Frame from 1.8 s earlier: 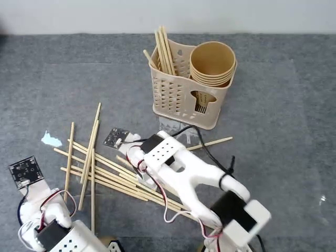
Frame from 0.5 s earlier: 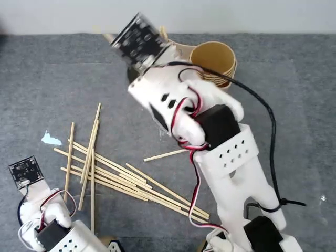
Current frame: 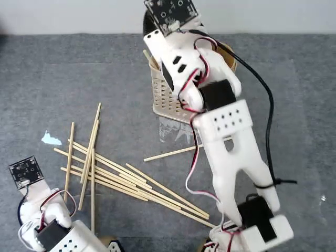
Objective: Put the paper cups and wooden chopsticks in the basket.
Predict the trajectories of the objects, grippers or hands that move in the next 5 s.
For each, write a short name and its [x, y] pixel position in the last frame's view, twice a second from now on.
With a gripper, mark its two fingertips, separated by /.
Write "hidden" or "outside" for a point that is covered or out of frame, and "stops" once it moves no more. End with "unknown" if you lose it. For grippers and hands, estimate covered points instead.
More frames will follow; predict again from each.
wooden chopstick: [162, 35] [165, 45] [167, 56] [169, 63] stops
wooden chopstick: [168, 190] [168, 190] [168, 190] [168, 190] [168, 190] [168, 190] [168, 190] [167, 188] [164, 184] [155, 170] [152, 166]
wooden chopstick: [91, 143] [91, 143] [91, 143] [91, 143] [91, 143] [91, 143] [91, 143] [91, 142] [92, 139] [95, 131] [94, 129]
wooden chopstick: [95, 167] [95, 167] [95, 167] [95, 167] [95, 167] [95, 167] [95, 167] [96, 164] [100, 157] [109, 142] [109, 140]
wooden chopstick: [107, 161] [107, 161] [107, 161] [107, 161] [107, 161] [107, 161] [107, 161] [109, 159] [114, 153] [121, 137] [121, 137]
wooden chopstick: [112, 167] [112, 167] [112, 167] [112, 167] [112, 167] [112, 167] [112, 167] [113, 165] [116, 157] [123, 138] [120, 138]
wooden chopstick: [164, 196] [164, 196] [164, 196] [164, 196] [164, 196] [164, 196] [164, 196] [165, 195] [167, 190] [168, 179] [167, 171]
wooden chopstick: [138, 188] [138, 188] [138, 188] [138, 188] [138, 188] [138, 188] [138, 188] [138, 185] [144, 181] [162, 178] [160, 172]
wooden chopstick: [173, 207] [173, 207] [173, 207] [173, 207] [173, 207] [173, 207] [173, 207] [174, 205] [177, 202] [183, 199] [185, 193]
wooden chopstick: [188, 149] [188, 149] [188, 149] [188, 149] [188, 149] [188, 149] [188, 149] [188, 149] [188, 147] [187, 137] [187, 136]
right gripper: [151, 12]/[156, 9] [157, 44]/[165, 41] [164, 76]/[174, 72] [169, 114]/[180, 108] [170, 159]/[182, 151] [162, 200]/[172, 189] [159, 206]/[168, 193] [159, 201]/[167, 191] [161, 193]/[167, 186] [165, 183]/[170, 177] [166, 175]/[170, 171]

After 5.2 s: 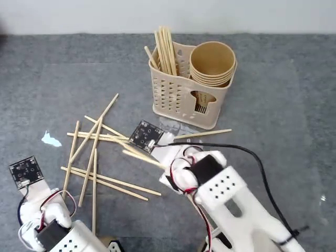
wooden chopstick: [151, 165] [132, 130] [131, 144] [140, 159] [135, 167] [135, 167] [137, 164] [140, 144] [148, 97] [155, 50] [162, 38]
wooden chopstick: [166, 168] [150, 145] [155, 158] [160, 170] [148, 194] [148, 194] [151, 189] [154, 183] [156, 174] [158, 166] [158, 164]
wooden chopstick: [159, 170] [148, 146] [149, 156] [156, 177] [151, 192] stops
wooden chopstick: [185, 190] [170, 169] [167, 172] [177, 186] [160, 202] [117, 223] stops
right gripper: [166, 172]/[170, 167] [159, 153]/[163, 148] [156, 164]/[162, 158] [154, 175]/[165, 165] [144, 185]/[155, 171] [140, 181]/[150, 168] [140, 172]/[146, 164] [141, 146]/[145, 142] [145, 95]/[151, 92] [149, 45]/[156, 42] [157, 34]/[164, 32]

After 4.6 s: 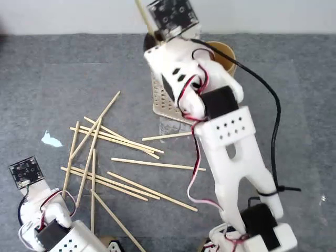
wooden chopstick: [156, 41] [164, 37] [170, 40] [172, 62] [172, 66] stops
wooden chopstick: [70, 161] [70, 161] [70, 161] [70, 161] [70, 161] [70, 161] [70, 161] [70, 161] [70, 161] [69, 158] [64, 150]
left gripper: [55, 218]/[59, 216] [55, 218]/[59, 216] [55, 218]/[59, 216] [53, 218]/[58, 216] [55, 211]/[60, 210] [49, 190]/[56, 190] [46, 161]/[58, 163] [52, 139]/[67, 143] [64, 133]/[78, 138] [69, 135]/[80, 140] [68, 129]/[75, 131]
right gripper: [150, 35]/[157, 32] [159, 34]/[166, 32] [166, 41]/[174, 39] [162, 74]/[176, 69] [178, 128]/[191, 124] [187, 149]/[198, 146] [190, 158]/[200, 155] [192, 162]/[201, 160] [195, 161]/[204, 159] stops

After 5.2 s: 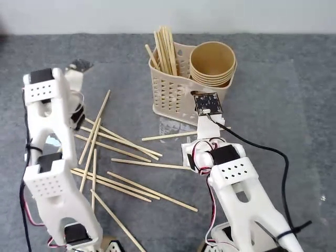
wooden chopstick: [62, 148] [66, 114] [100, 52] [151, 22] [161, 54] [163, 71] stops
wooden chopstick: [89, 162] [89, 162] [89, 162] [89, 162] [89, 162] [89, 162] [89, 162] [89, 162] [87, 159] [84, 154] [81, 150]
left gripper: [68, 126]/[74, 128] [75, 90]/[79, 92] [95, 33]/[100, 32] [134, 0]/[140, 0] [146, 2]/[162, 2] [107, 15]/[127, 14] [75, 67]/[93, 68] [81, 109]/[99, 111] [89, 116]/[103, 119] [90, 115]/[99, 118] [91, 114]/[96, 116]

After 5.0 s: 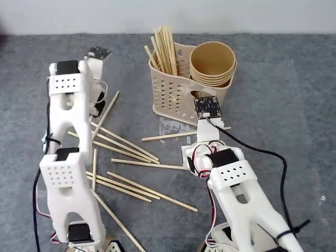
wooden chopstick: [81, 150] [85, 114] [97, 78] [124, 44] [148, 40] [160, 69] [162, 73] stops
wooden chopstick: [99, 127] [99, 127] [99, 127] [99, 127] [99, 127] [99, 127] [99, 127] [99, 127] [99, 127] [98, 127] [92, 120]
left gripper: [91, 114]/[96, 116] [85, 81]/[90, 82] [88, 49]/[93, 49] [106, 18]/[111, 18] [115, 0]/[127, 0] [100, 5]/[120, 4] [74, 42]/[93, 39] [82, 81]/[101, 81] [96, 107]/[114, 111] [104, 114]/[119, 117] [98, 104]/[103, 106]

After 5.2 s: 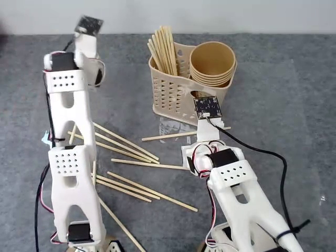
wooden chopstick: [82, 106] [67, 89] [91, 59] [108, 56] [124, 53] [121, 57] [114, 58] [130, 50] [146, 42] [152, 53] [159, 64]
left gripper: [87, 85]/[92, 87] [71, 65]/[77, 66] [85, 24]/[90, 24] [100, 16]/[106, 16] [115, 9]/[122, 9] [109, 15]/[117, 15] [102, 19]/[110, 19] [117, 13]/[125, 13] [127, 6]/[135, 5] [130, 10]/[141, 9] [132, 15]/[147, 13]

